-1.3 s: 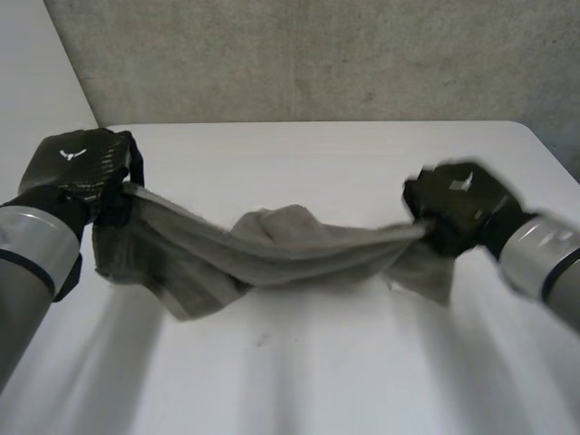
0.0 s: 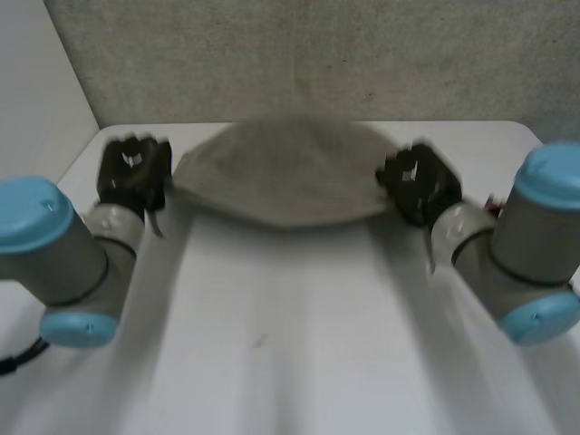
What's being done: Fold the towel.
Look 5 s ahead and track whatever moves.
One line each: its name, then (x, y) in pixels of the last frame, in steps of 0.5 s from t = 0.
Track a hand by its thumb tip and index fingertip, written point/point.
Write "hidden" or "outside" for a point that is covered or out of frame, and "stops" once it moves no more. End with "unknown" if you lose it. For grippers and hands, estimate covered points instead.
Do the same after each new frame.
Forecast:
gray towel: (286, 172) (299, 217) (302, 232) (309, 242) (314, 236) (307, 179) (297, 56) (295, 238) (301, 225) stops
left black robot hand: (163, 192)/(168, 178) (159, 248)/(167, 231) (150, 286)/(154, 265) (162, 262)/(166, 243) (182, 190)/(190, 174) (176, 141)/(185, 125) (120, 75)/(127, 56) (154, 285)/(163, 266) (170, 209)/(179, 191) (179, 175)/(190, 149) (174, 221)/(187, 159)
right black robot hand: (391, 197)/(381, 179) (419, 272)/(414, 247) (461, 283)/(454, 259) (466, 250)/(454, 232) (443, 194)/(433, 178) (441, 138)/(432, 120) (491, 82)/(481, 60) (466, 277)/(449, 259) (444, 211)/(433, 194) (434, 171)/(425, 145) (441, 228)/(428, 187)

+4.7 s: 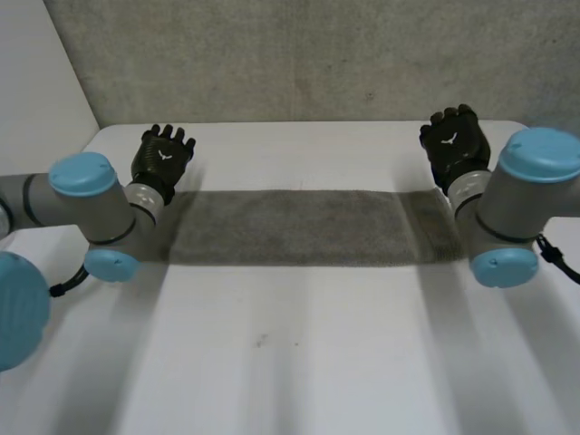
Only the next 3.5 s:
gray towel: (299, 228) (299, 228) (341, 234) (331, 237) (298, 238) (297, 239) (294, 245) (290, 251)
left black robot hand: (181, 172)/(192, 140) (169, 254)/(184, 171) (169, 262)/(183, 178) (169, 266)/(181, 179) (181, 263)/(195, 178) (236, 252)/(256, 172) (231, 247)/(247, 165) (225, 242)/(238, 158)
right black robot hand: (433, 163)/(424, 130) (447, 271)/(431, 225) (519, 222)/(509, 192) (403, 180)/(385, 146) (257, 257)/(231, 219) (367, 269)/(347, 202) (333, 278)/(306, 212) (300, 287)/(266, 223)

